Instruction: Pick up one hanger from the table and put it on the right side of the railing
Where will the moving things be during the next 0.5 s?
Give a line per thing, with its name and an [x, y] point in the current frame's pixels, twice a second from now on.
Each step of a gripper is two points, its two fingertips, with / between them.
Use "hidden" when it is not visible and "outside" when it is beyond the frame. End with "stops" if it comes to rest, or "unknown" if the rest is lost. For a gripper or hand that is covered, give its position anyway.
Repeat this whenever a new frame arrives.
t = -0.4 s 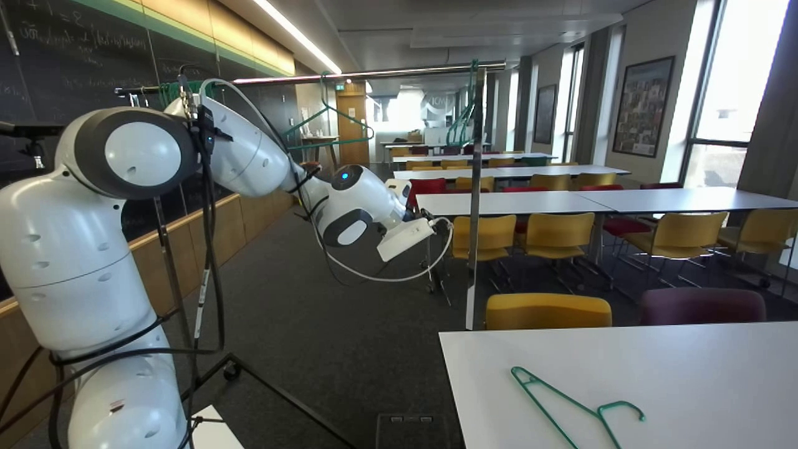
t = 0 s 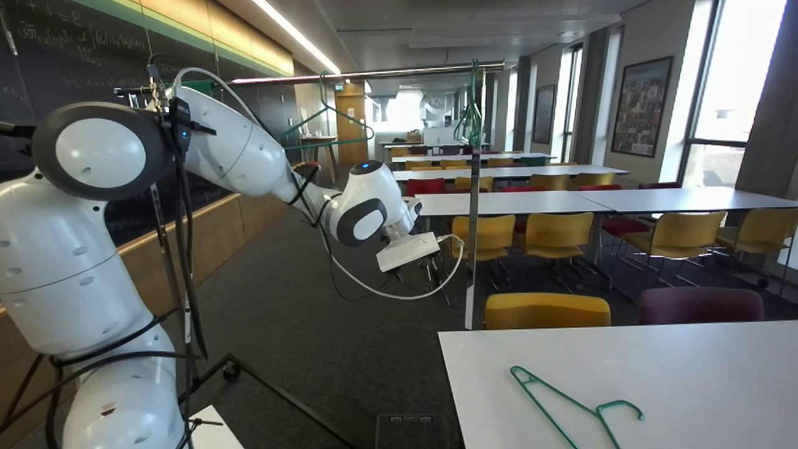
gripper: [434, 267]/[405, 279] [383, 277]/[350, 280]

